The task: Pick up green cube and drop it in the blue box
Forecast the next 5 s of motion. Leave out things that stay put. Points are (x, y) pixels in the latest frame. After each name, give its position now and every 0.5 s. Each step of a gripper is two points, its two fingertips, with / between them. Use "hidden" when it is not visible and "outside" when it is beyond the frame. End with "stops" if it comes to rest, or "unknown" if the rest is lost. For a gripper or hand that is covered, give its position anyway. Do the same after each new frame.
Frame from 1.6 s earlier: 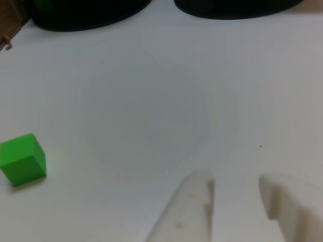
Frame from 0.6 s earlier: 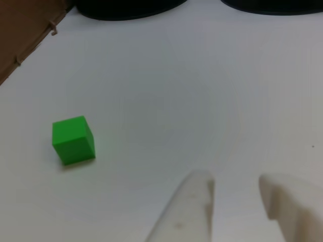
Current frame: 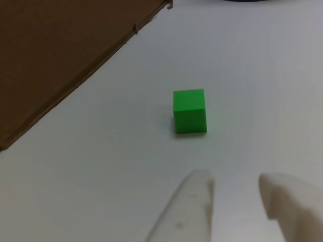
green cube: (190, 111) (200, 114) (209, 117) (253, 122) (285, 130) (293, 132) (291, 112) (260, 144) (253, 171) (271, 187) (279, 190)
white gripper: (205, 173)/(263, 176) (205, 173)/(264, 176) (205, 173)/(265, 175) (205, 173)/(292, 174) (205, 173)/(322, 174) stops

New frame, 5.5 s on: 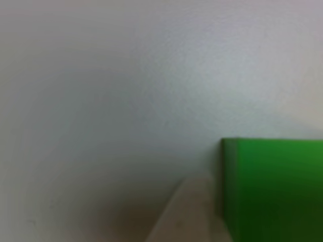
green cube: (286, 194) (294, 186) (294, 186) (275, 184) stops
white gripper: (205, 173)/(322, 176) (205, 173)/(322, 176) (205, 173)/(322, 173) (205, 173)/(320, 171) stops

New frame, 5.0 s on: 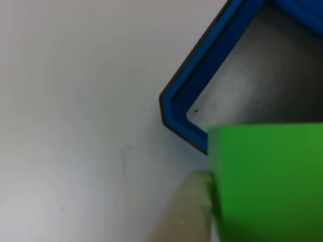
green cube: (275, 184) (275, 184) (275, 184) (275, 184) (275, 184) (245, 166) (215, 134) (204, 124) (198, 113) (191, 37) (191, 19)
white gripper: (205, 173)/(319, 171) (205, 173)/(319, 171) (205, 173)/(319, 171) (205, 173)/(319, 171) (205, 173)/(319, 171) (205, 173)/(318, 171) (205, 173)/(320, 171) (205, 173)/(315, 172) (205, 173)/(300, 173) (205, 173)/(271, 175) (205, 173)/(265, 176)

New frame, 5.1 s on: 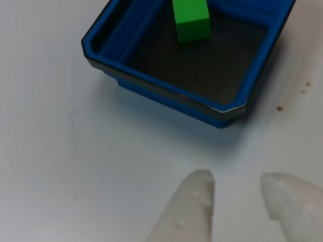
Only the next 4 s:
green cube: (191, 18) (194, 0) (198, 12) (239, 75) hidden hidden hidden hidden hidden

